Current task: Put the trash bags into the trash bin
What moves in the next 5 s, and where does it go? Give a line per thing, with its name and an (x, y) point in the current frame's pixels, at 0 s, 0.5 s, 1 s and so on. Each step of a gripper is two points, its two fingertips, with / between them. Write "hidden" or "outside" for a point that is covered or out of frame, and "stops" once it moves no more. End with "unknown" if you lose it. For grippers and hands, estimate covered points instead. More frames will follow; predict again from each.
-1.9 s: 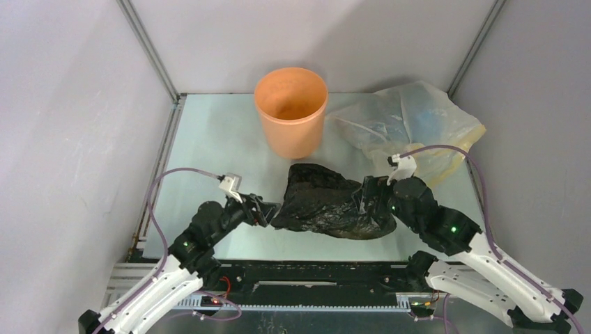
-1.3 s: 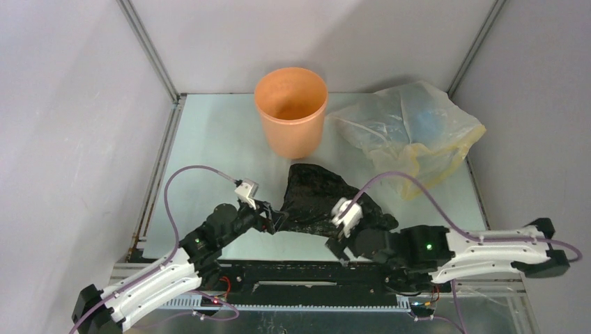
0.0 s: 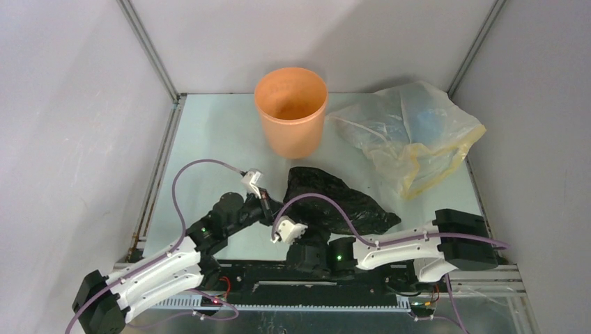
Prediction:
black trash bag: (331, 205) (328, 203) (334, 200) (339, 199) (340, 194) (344, 191) (343, 190) (340, 181) (337, 140) (328, 101) (321, 67)
robot's left gripper: (290, 207)/(290, 207) (267, 194)/(283, 200) (281, 201)/(296, 212) (296, 190)/(311, 202) (308, 175)/(308, 175) (309, 171)/(309, 171) (300, 167)/(300, 167) (291, 152)/(291, 152) (270, 93)/(270, 93) (255, 48)/(255, 48) (250, 9)/(250, 9)
robot's right gripper: (310, 225)/(312, 221) (320, 196)/(320, 196) (326, 182)/(326, 182) (321, 183)/(321, 183) (323, 190)/(343, 176) (337, 199)/(362, 185) (364, 189)/(376, 185) (373, 160)/(373, 160) (377, 101)/(377, 101) (360, 51)/(360, 51) (354, 7)/(354, 7)

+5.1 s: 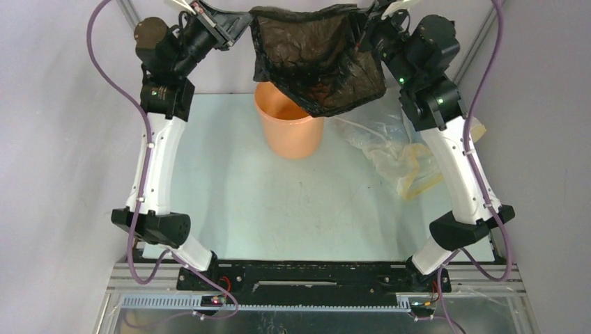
black trash bag: (319, 58) (310, 76) (296, 77) (295, 86) (300, 99) (302, 107) (311, 124) (329, 185) (336, 197) (330, 196) (317, 195)
orange trash bin: (291, 111) (291, 111) (291, 111) (291, 111) (291, 111) (291, 111) (292, 133) (316, 187) (322, 195) stops
robot's left gripper: (252, 13)/(252, 13) (256, 56)/(256, 56) (240, 68)/(240, 68) (242, 73)/(242, 73) (246, 85)/(246, 85) (249, 92)/(249, 92) (260, 110)/(260, 110) (273, 164)/(273, 164) (269, 172)/(269, 172) (260, 169)/(260, 169) (253, 175)/(253, 175)
robot's right gripper: (348, 10)/(348, 10) (327, 32)/(327, 32) (307, 37)/(307, 37) (301, 52)/(326, 47) (312, 80)/(339, 77) (317, 101)/(336, 101) (334, 116)/(334, 116) (361, 168)/(362, 167) (354, 175)/(378, 168) (363, 172)/(368, 170) (318, 169)/(318, 169)

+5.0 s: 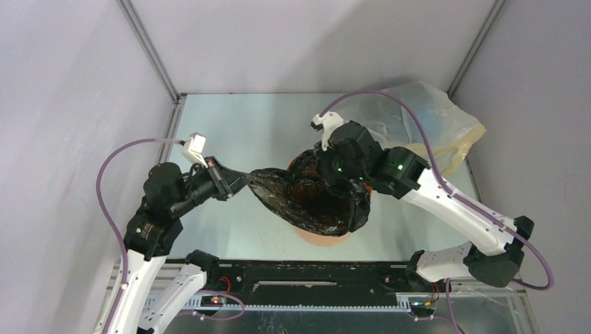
robot's left gripper: (253, 175)/(253, 175) (258, 175)/(258, 175) (268, 175)/(268, 175) (261, 171)/(261, 171) (259, 172)/(259, 172) (258, 172)/(258, 172) (257, 176)/(257, 176) (262, 194)/(262, 194) stops
robot's right gripper: (316, 169)/(316, 169) (320, 180)/(320, 180) (322, 168)/(332, 163) (342, 166)/(363, 156) (353, 169)/(378, 156) (358, 175)/(370, 167) (370, 191)/(384, 185) (364, 210)/(387, 196) (357, 216)/(381, 201) (363, 203)/(381, 198) (375, 211)/(383, 210)

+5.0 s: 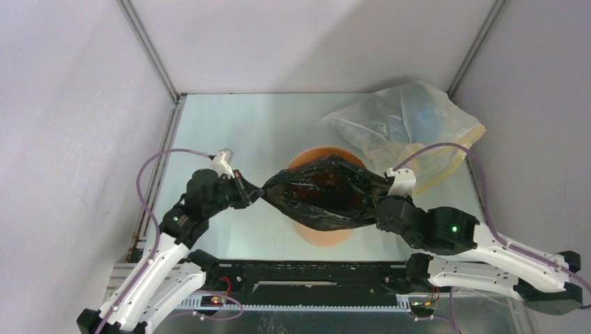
black trash bag: (327, 193) (327, 185) (308, 181) (306, 182) (304, 181) (306, 182) (307, 183) (307, 183) (308, 183) (307, 179) (305, 174)
orange trash bin: (326, 195) (326, 189) (304, 184) stops
robot's left gripper: (263, 190)/(263, 190) (267, 178)/(267, 178) (263, 167)/(263, 167) (246, 170)/(258, 166) (226, 166)/(245, 160) (244, 144)/(261, 146) (238, 157)/(255, 159) (249, 185)/(261, 183) (250, 180)/(262, 178) (253, 179)/(261, 177) (257, 178)/(262, 177)
robot's right gripper: (375, 210)/(383, 209) (370, 190)/(379, 190) (344, 195)/(355, 191) (347, 193)/(369, 183) (348, 179)/(372, 166) (328, 161)/(342, 149) (305, 146)/(313, 133) (292, 154)/(296, 144) (293, 152)/(293, 152) (296, 132)/(296, 132) (293, 120)/(293, 120)

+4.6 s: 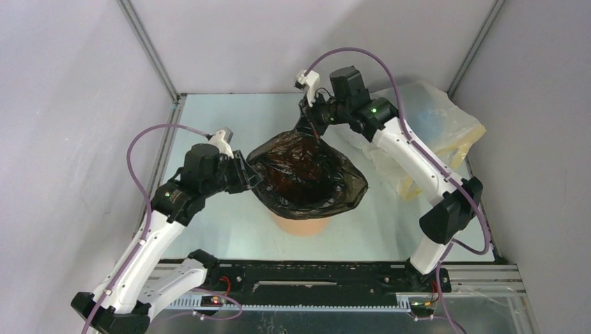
robot's left gripper: (256, 178)/(261, 177) (257, 178)/(262, 177) (258, 178)/(263, 177) (250, 177)/(265, 175) (236, 170)/(247, 166) (245, 174)/(253, 169) (251, 173)/(252, 173) (255, 183)/(255, 183) (255, 183)/(255, 183) (255, 184)/(255, 184) (250, 183)/(252, 181)
robot's right gripper: (294, 129)/(294, 129) (295, 120)/(295, 120) (295, 139)/(295, 139) (305, 125)/(314, 123) (337, 134)/(350, 132) (350, 162)/(358, 161) (353, 166)/(353, 166) (348, 185)/(348, 185) (344, 188)/(344, 188) (342, 190)/(344, 190) (363, 164)/(363, 164)

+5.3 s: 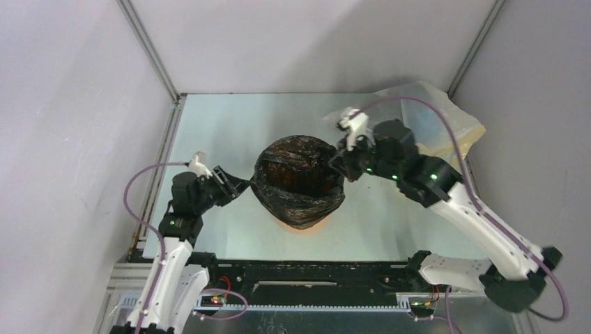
robot's left gripper: (240, 187)/(248, 182) (245, 192)/(250, 189) (250, 190)/(257, 184) (255, 183)/(255, 182) (255, 182)/(255, 182) (253, 181)/(256, 179) (251, 179)/(256, 175) (248, 177)/(254, 173) stops
robot's right gripper: (329, 162)/(329, 162) (298, 176)/(298, 176) (306, 191)/(306, 191) (306, 199)/(306, 199) (308, 205)/(308, 205) (310, 211)/(310, 211) (311, 215)/(311, 215) (308, 213)/(308, 213) (314, 205)/(314, 205) (314, 206)/(314, 206) (312, 212)/(312, 212)

